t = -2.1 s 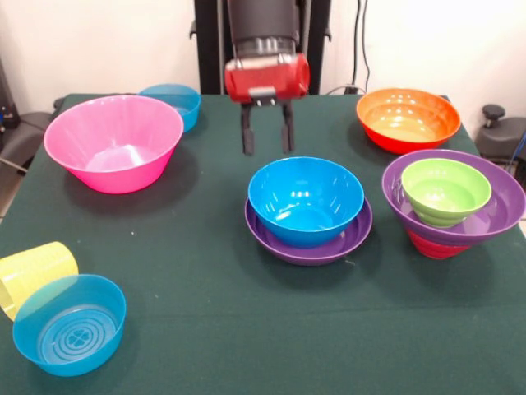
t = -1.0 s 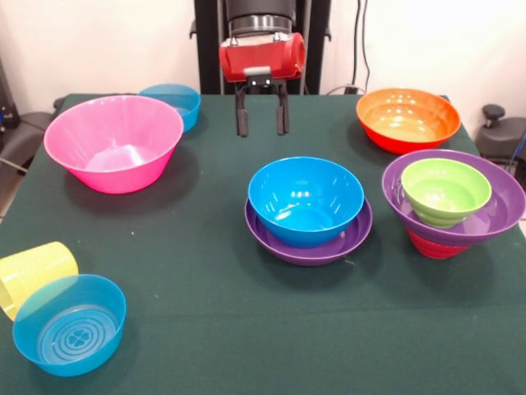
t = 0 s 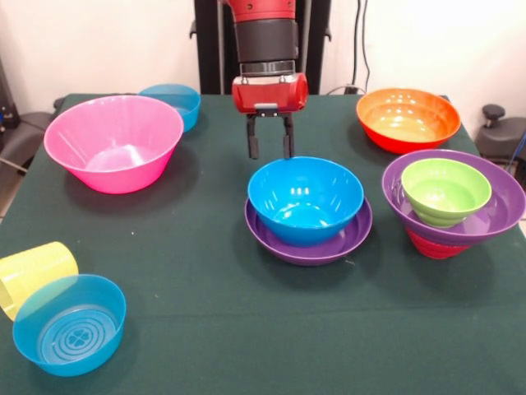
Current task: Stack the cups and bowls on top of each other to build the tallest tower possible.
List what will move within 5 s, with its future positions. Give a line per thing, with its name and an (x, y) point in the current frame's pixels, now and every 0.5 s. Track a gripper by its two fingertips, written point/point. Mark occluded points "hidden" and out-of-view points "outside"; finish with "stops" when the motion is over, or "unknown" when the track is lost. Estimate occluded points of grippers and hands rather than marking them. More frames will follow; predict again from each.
gripper: (286, 158)/(261, 157) (277, 159)/(251, 159) (276, 160)/(250, 161) (277, 161)/(251, 162) (289, 162)/(262, 163) (313, 165)/(286, 167) (316, 167)/(289, 169) (315, 163)/(287, 166) (286, 130)/(256, 134) (278, 128)/(248, 130) (308, 127)/(280, 127)

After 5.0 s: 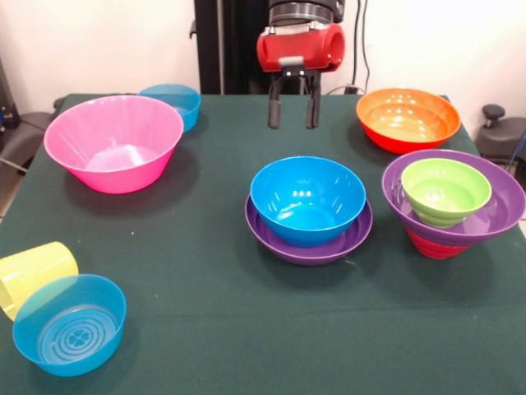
gripper: (307, 127)/(280, 126) (300, 134)/(280, 131) (301, 134)/(289, 129) (318, 117)/(308, 113) (338, 95)/(328, 95) (315, 123)/(307, 123) (305, 145)/(298, 143) (314, 158)/(306, 154) (318, 184)/(310, 179) (320, 197)/(312, 191) (326, 190)/(317, 186)

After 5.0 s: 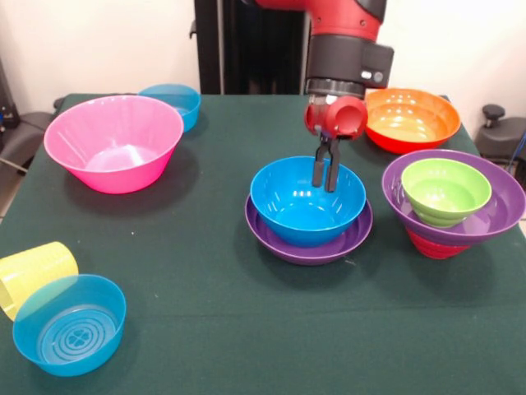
gripper: (327, 190)/(317, 185) (333, 168)/(321, 168) (321, 164)/(311, 162) (321, 162)/(313, 158) (326, 156)/(318, 148) (329, 139)/(322, 129) (327, 135)/(320, 126) (327, 135)/(319, 125) (328, 136)/(321, 127) (329, 137)/(321, 129) (325, 137)/(316, 129)

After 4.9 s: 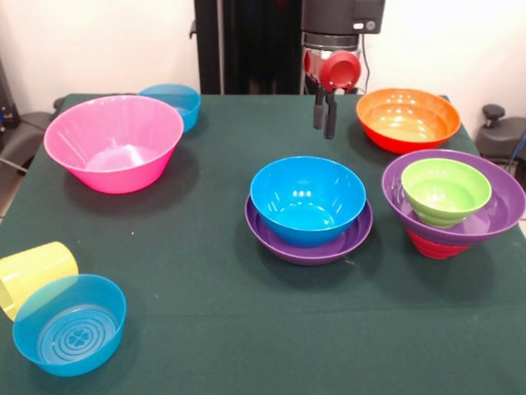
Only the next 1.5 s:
gripper: (326, 136)/(318, 128) (314, 149)/(306, 142) (304, 176)/(297, 169) (301, 195)/(293, 188)

